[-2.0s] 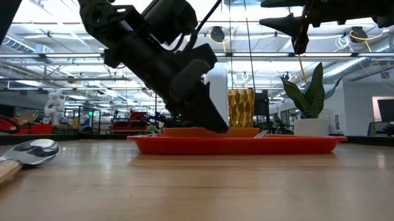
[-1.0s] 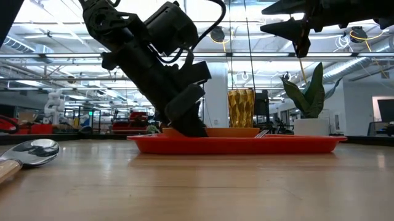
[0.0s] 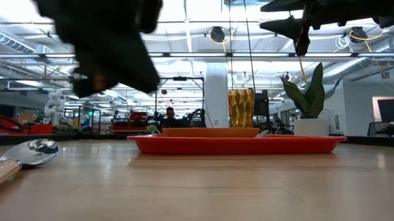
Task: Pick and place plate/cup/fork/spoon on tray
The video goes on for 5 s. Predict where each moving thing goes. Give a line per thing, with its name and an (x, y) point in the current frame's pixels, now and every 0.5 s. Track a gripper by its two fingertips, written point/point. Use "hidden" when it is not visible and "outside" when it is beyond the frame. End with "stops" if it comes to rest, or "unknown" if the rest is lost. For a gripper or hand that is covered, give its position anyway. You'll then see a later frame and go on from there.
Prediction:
metal spoon with wooden handle: (22, 160) (22, 160) (22, 160) (24, 159) (35, 157) (41, 157) (41, 158) (40, 157) (37, 156) (43, 154) (53, 148)
robot's left gripper: (154, 88)/(156, 84) (102, 72)/(103, 65) (31, 114)/(33, 109) (19, 151)/(20, 150) (72, 144)/(74, 144) (83, 98)/(85, 97) (15, 132)/(18, 131) (19, 141)/(40, 135) (23, 176)/(51, 172) (30, 171)/(34, 171) (50, 137)/(52, 137)
robot's right gripper: (261, 10)/(260, 24) (264, 7)/(262, 22) (266, 3)/(263, 19) (266, 2)/(263, 18) (266, 1)/(263, 18) outside/(264, 16) outside/(264, 14) outside/(264, 11) outside/(266, 4) outside/(266, 4) outside/(266, 12)

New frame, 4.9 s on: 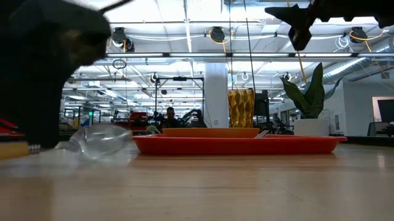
metal spoon with wooden handle: (52, 145) (54, 158) (54, 158) (54, 158) (54, 158) (66, 154) (95, 118) (127, 75) (153, 50) (167, 53) (190, 70)
robot's left gripper: (43, 150)/(46, 149) (53, 129)/(56, 128) (64, 129)/(72, 121) (66, 149)/(70, 145) (78, 152)/(79, 150) (87, 169)/(88, 170) (107, 106)/(107, 105) (169, 40)/(169, 40) (187, 51)/(187, 51) (200, 51)/(200, 49) (189, 5)/outside
robot's right gripper: outside/(266, 9) outside/(267, 14) outside/(267, 13) outside/(267, 14) outside/(267, 14) (274, 0)/(268, 17) (264, 9)/(259, 27) outside/(242, 13) (227, 9)/(214, 29) (226, 32)/(225, 33) (240, 52)/(240, 52)

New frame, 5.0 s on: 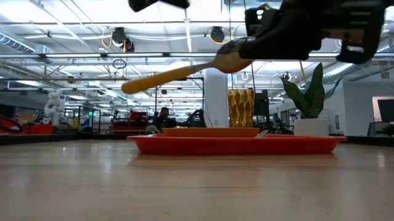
metal spoon with wooden handle: (190, 70) (193, 64) (193, 62) (191, 63) (191, 64) (200, 69) (216, 79) (226, 99) (232, 128) (233, 139) (233, 140)
robot's left gripper: (189, 5)/outside (178, 13)/outside (190, 57)/(188, 46) (193, 76)/(193, 71) (193, 75)/(193, 73) (202, 70)/(203, 69) (234, 68)/(237, 66) (246, 115)/(250, 115) (235, 134)/(238, 136) (232, 135)/(236, 137) (237, 67)/(241, 65)
robot's right gripper: (240, 52)/(240, 52) (248, 54)/(248, 54) (245, 62)/(245, 62) (239, 65)/(239, 65) (240, 67)/(237, 62) (248, 47)/(239, 24) (275, 11)/outside outside outside outside outside

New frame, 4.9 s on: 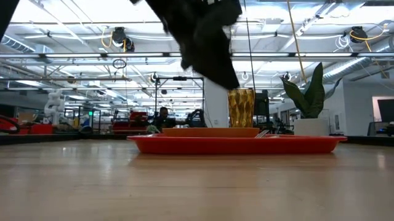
robot's left gripper: (234, 91)/(238, 90) (221, 39)/(225, 37) (192, 58)/(194, 56) (162, 81)/(163, 80) (155, 94)/(157, 94) (158, 89)/(160, 89) (161, 84)/(163, 84) (161, 84)/(163, 83) (161, 88)/(161, 87) (138, 87)/(138, 86) (121, 80)/(120, 79)
robot's right gripper: outside outside (297, 28)/(297, 28) (298, 49)/(298, 49) (296, 71)/(296, 71) (305, 56)/(305, 56) (314, 49)/(314, 49) (309, 61)/(309, 61) (307, 65)/(307, 65) (304, 54)/(304, 54) (304, 52)/(304, 52)

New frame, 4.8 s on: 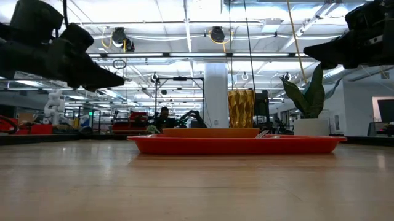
robot's left gripper: (125, 81)/(123, 79) (115, 81)/(115, 80) (104, 66)/(103, 66) (97, 45)/(96, 44) (90, 35)/(89, 34) (90, 48)/(89, 47) stops

